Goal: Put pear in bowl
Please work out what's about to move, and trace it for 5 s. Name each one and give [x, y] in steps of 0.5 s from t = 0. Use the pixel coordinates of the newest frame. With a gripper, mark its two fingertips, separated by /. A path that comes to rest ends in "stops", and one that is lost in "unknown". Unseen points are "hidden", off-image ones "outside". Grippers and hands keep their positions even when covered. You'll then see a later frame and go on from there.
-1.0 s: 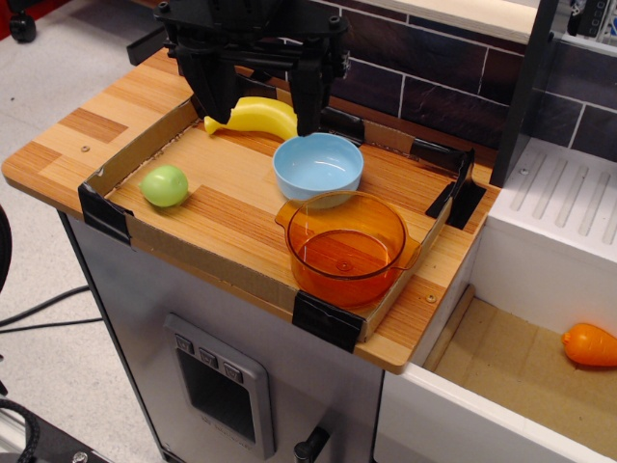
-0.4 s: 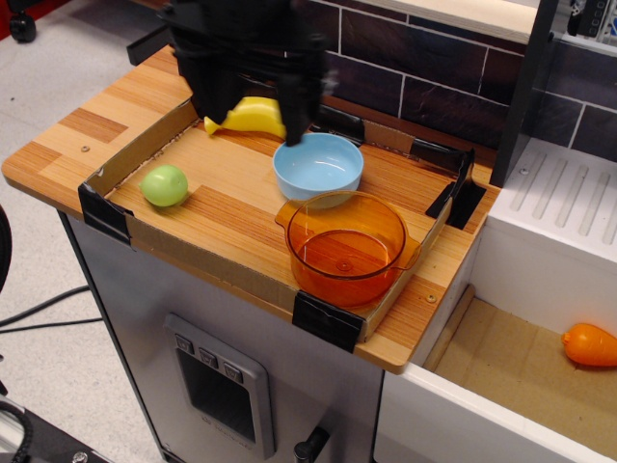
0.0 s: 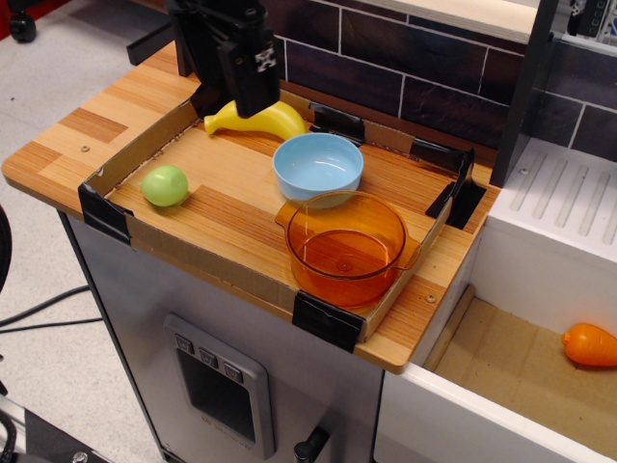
green toy pear: [164, 185] [164, 185] [164, 185] [164, 185] [164, 185] [173, 182] [188, 155] [255, 109] [303, 108] [320, 167] [309, 167]
black robot gripper: [216, 99]/[257, 113] [205, 75]/[198, 103] [188, 101]/[163, 142] [189, 138]/[170, 181] [185, 168]/[165, 206] [186, 170]/[170, 207] [197, 148]/[185, 184] [254, 103]/[257, 137] [297, 104]/[310, 135] [307, 118]/[330, 146] [301, 73]/[326, 96]

